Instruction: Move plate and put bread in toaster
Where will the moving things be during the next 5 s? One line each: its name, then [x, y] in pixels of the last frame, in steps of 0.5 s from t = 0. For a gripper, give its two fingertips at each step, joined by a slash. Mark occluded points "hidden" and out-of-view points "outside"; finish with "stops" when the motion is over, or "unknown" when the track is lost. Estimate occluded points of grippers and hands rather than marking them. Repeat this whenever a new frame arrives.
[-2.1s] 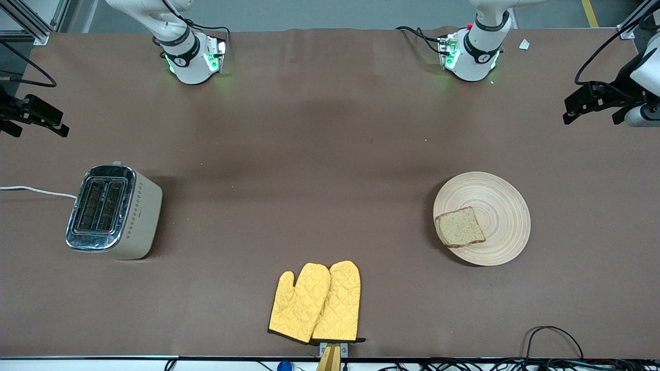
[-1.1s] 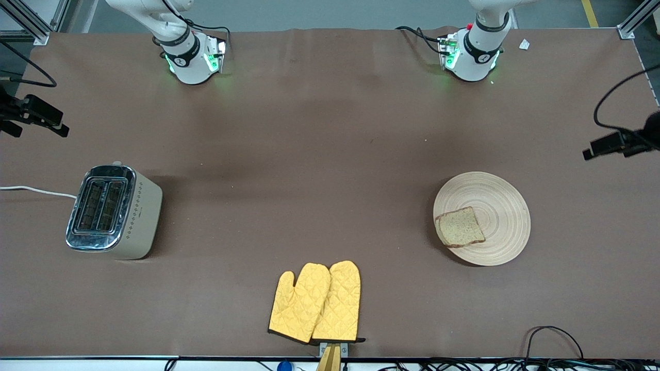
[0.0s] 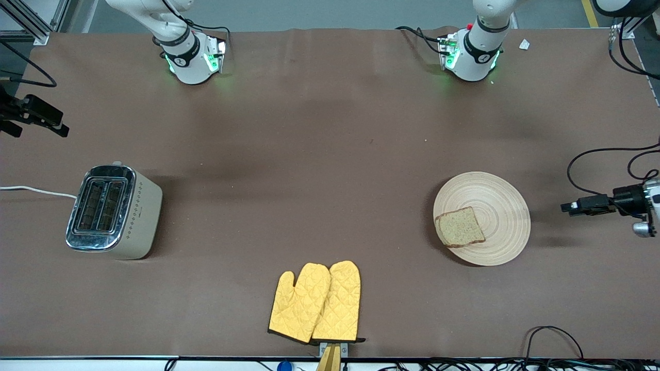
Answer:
round wooden plate: [482, 218] [482, 218] [482, 218] [482, 218] [482, 218] [482, 218] [478, 219] [457, 214] [406, 203] [333, 201] [302, 195]
slice of bread: [460, 227] [460, 227] [460, 227] [460, 227] [460, 227] [460, 227] [456, 227] [432, 221] [380, 207] [306, 204] [276, 199]
robot's left gripper: [563, 209]/[570, 213] [545, 214]/[548, 219] [537, 216]/[539, 220] [530, 216]/[531, 220] [526, 217]/[526, 219] [521, 217]/[522, 219] [521, 218]/[521, 219] [502, 220]/[502, 221] [444, 212]/[444, 213] [372, 211]/[373, 212] [336, 202]/[337, 203]
robot's right gripper: [22, 133]/[66, 133] [22, 133]/[66, 133] [22, 133]/[66, 133] [22, 133]/[66, 133] [22, 133]/[66, 133] [22, 133]/[66, 133] [22, 133]/[66, 133] [22, 133]/[66, 133] [22, 133]/[66, 133] [31, 137]/[74, 136] [90, 167]/[128, 163]

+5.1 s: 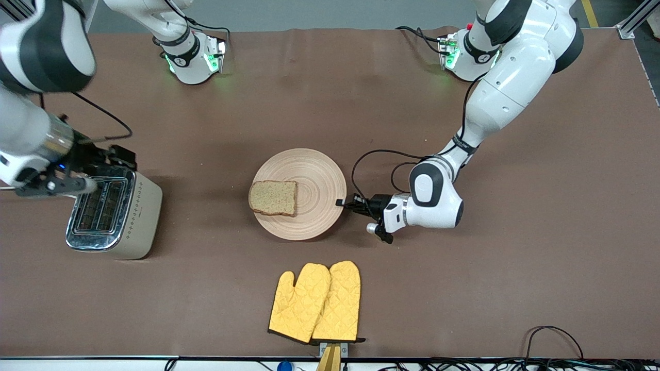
robot's left gripper: [336, 202]/[338, 203] [336, 203]/[339, 205] [353, 222]/[366, 226] [418, 237]/[430, 241] [485, 240]/[500, 243] [517, 213]/[543, 213] [536, 177]/[575, 179] [575, 136]/[618, 134] [584, 121]/[629, 117] [581, 118]/[626, 115] [579, 118]/[624, 115]
robot's right gripper: [97, 173]/[135, 169] [157, 202]/[189, 200] [214, 204]/[244, 203] [231, 203]/[258, 203] [241, 199]/[264, 198] [244, 201]/[263, 200] [248, 201]/[261, 201] [249, 201]/[261, 201] [250, 201]/[260, 201] [255, 201]/[256, 201] [254, 193]/[254, 193]

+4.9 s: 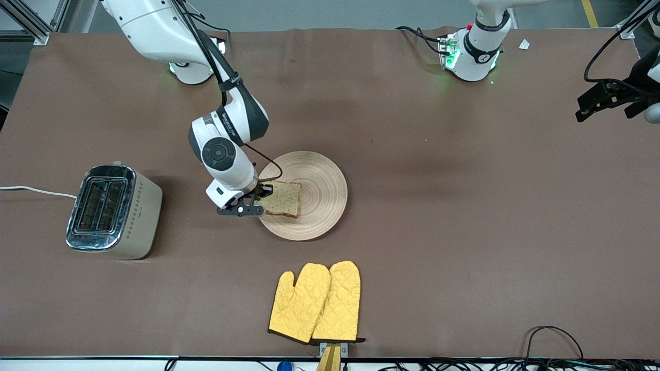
slice of bread: [278, 199] [234, 183] [183, 171] [112, 181] [92, 197] [98, 207] [101, 208] [103, 209] hidden hidden [103, 209]
robot's left gripper: [580, 118]/[624, 115] [579, 118]/[624, 115] [572, 118]/[617, 115] [566, 117]/[611, 115] stops
robot's right gripper: [255, 197]/[256, 197] [240, 179]/[241, 179] [155, 155]/[156, 156] [74, 162]/[76, 162] [57, 178]/[58, 178] [63, 192]/[64, 192] [65, 193]/[66, 193] [76, 197]/[77, 198] [88, 205]/[89, 205] [92, 205]/[114, 206] [98, 182]/[141, 189]

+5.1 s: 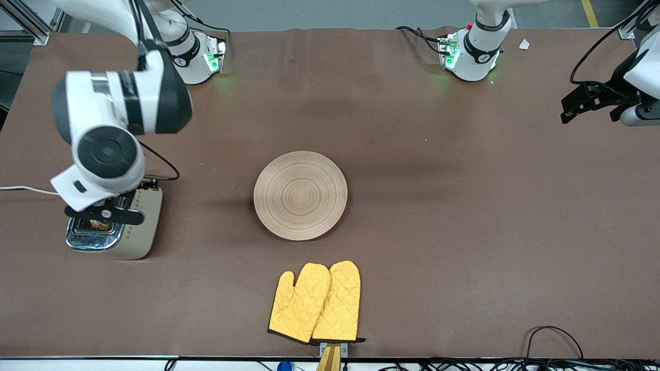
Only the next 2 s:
robot's right gripper: [97, 177]/[141, 185] [73, 147]/[120, 157] [19, 140]/[65, 148] [14, 140]/[57, 145] [17, 122]/[60, 126]

